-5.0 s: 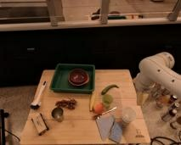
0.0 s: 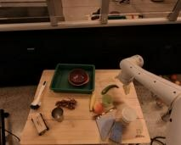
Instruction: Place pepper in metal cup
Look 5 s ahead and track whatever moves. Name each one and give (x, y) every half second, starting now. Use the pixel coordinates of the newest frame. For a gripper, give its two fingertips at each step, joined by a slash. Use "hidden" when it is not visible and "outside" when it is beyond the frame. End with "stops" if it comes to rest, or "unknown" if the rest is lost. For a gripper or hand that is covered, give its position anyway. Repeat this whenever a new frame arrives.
robot's right gripper: (126, 94)/(116, 80) (125, 93)/(116, 79) (125, 93)/(116, 79) (124, 94)/(116, 80) (123, 95)/(115, 82) (121, 95)/(113, 82) (118, 95)/(109, 83) (117, 96)/(106, 84) (111, 93)/(107, 89) (109, 92)/(108, 91) (110, 91)/(110, 91)

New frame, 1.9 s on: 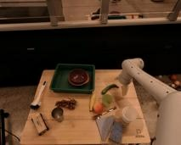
green pepper: (109, 88) (109, 88) (109, 88) (109, 88) (110, 89) (110, 89) (111, 89) (109, 89) (107, 89) (105, 89) (103, 88)
robot's right gripper: (123, 95)/(116, 81) (121, 95)/(113, 82) (119, 95)/(109, 83) (117, 96)/(107, 84) (112, 94)/(106, 88) (109, 92)/(109, 91) (109, 92)/(109, 91) (112, 88)/(112, 87) (113, 88)/(111, 86) (111, 86)/(109, 85) (109, 87)/(106, 84)

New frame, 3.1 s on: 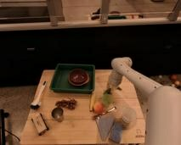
green pepper: (111, 89) (109, 89) (107, 89) (104, 89) (102, 88) (100, 88) (98, 88) (96, 88) (93, 88) (91, 87) (89, 87)
robot's right gripper: (110, 91)/(110, 91) (113, 87)/(112, 87) (113, 87)/(112, 85) (111, 87)/(109, 85) (109, 88)/(105, 84) (106, 88)/(103, 85) (102, 88)/(100, 86) (98, 89)/(96, 87) (96, 90)/(93, 88) (92, 90)/(90, 88) (89, 91)/(86, 89)

